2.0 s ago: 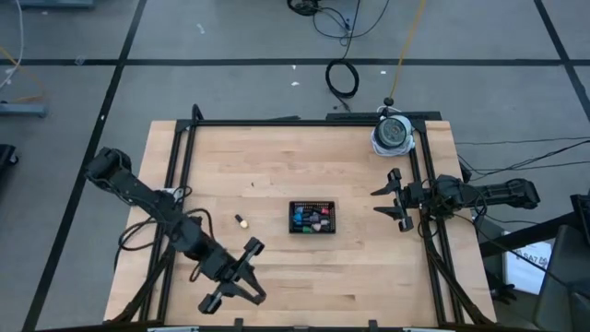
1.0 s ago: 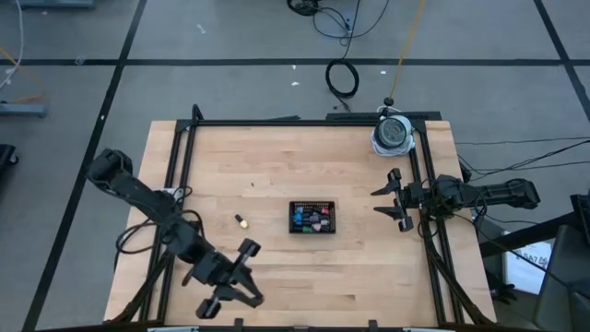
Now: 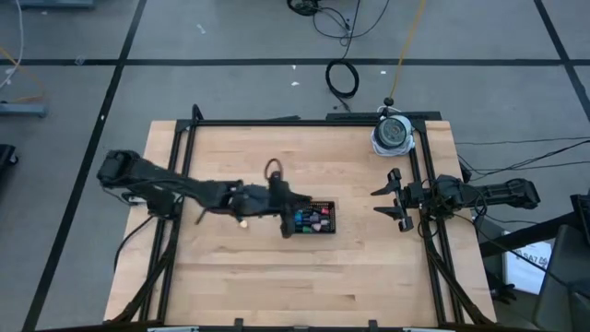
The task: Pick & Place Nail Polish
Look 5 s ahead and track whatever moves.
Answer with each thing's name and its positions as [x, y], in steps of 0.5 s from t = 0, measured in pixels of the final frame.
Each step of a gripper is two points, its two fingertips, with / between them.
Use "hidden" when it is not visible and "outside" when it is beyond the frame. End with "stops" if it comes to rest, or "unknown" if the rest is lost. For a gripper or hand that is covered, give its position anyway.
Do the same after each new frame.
dark nail polish bottle: [307, 200] hidden hidden [307, 218] stops
robot's left gripper: [309, 200]/[310, 202] [321, 212]/[322, 214] [319, 213]/[320, 220] [309, 203]/[311, 217] [244, 195]/[250, 204] [234, 195]/[238, 204] [231, 207]/[235, 216] [232, 218]/[239, 225] [239, 231]/[244, 239] stops

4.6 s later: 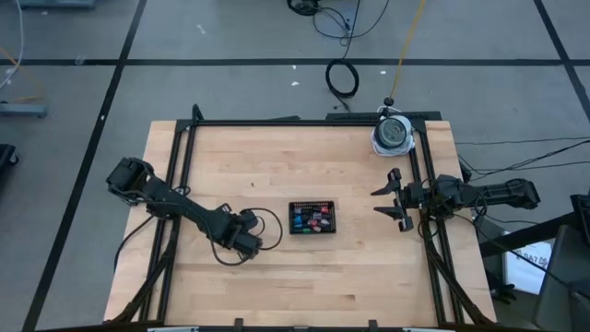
cream nail polish bottle with black cap: hidden hidden hidden hidden hidden [289, 236] [285, 248] [279, 262] [285, 253] [292, 242] [305, 228]
robot's left gripper: [238, 225]/[244, 234] [238, 228]/[244, 237] [239, 230]/[244, 239] [242, 236]/[243, 237] [255, 231]/[256, 233] [284, 228]/[284, 230] [291, 253]/[290, 255] [282, 266]/[280, 269] [283, 266]/[281, 268] [297, 236]/[296, 239] [307, 214]/[308, 216]

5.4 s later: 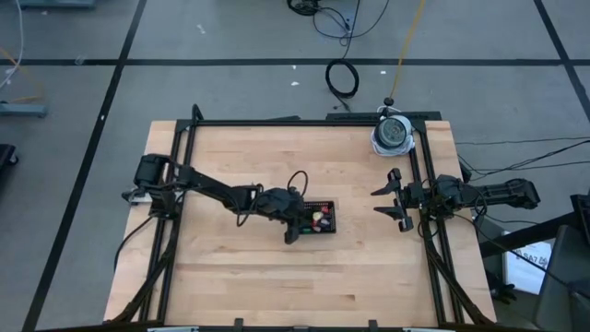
robot's left gripper: [314, 219]/[314, 222] [307, 210]/[309, 221] [264, 189]/[267, 202] [235, 182]/[236, 195] [229, 181]/[229, 194] stops

